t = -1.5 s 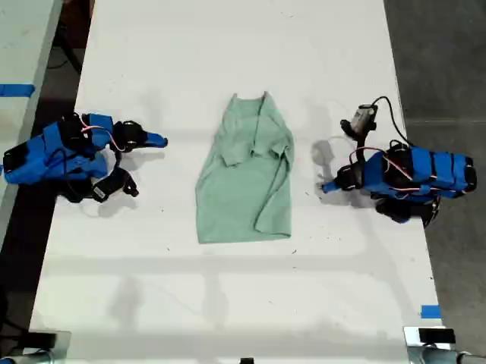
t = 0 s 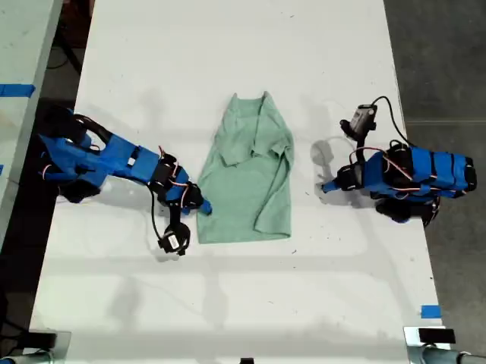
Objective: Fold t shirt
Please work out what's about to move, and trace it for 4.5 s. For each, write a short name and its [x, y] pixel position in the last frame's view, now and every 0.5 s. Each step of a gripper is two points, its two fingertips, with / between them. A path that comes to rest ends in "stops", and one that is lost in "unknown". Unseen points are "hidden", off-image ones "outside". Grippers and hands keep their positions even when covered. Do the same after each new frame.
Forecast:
robot's left gripper: [194, 213]/[207, 213] [205, 216]/[206, 216] [210, 208]/[211, 208] [242, 202]/[243, 202] [249, 204]/[264, 207] [201, 169]/[213, 167] [172, 161]/[172, 161] [169, 164]/[169, 164] stops

